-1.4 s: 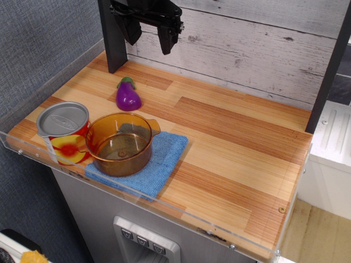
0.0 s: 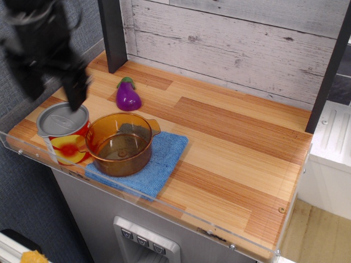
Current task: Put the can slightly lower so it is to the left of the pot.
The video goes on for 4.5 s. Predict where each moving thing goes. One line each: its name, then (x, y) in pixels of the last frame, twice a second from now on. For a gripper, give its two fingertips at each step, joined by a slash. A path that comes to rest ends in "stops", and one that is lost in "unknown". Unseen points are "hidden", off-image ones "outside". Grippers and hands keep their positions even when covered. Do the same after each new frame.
red and yellow peach can: (66, 133) (66, 133) (66, 133) (68, 131) (75, 121) (80, 109) (84, 102) (86, 100) stops
black robot gripper: (33, 99)/(75, 110) (1, 137)/(40, 148) (1, 148)/(36, 159) (8, 149)/(45, 160) (20, 136)/(55, 145) (26, 124)/(61, 131) (30, 115)/(65, 122) (33, 102)/(72, 110) (83, 88)/(122, 100) (152, 93)/(188, 111)

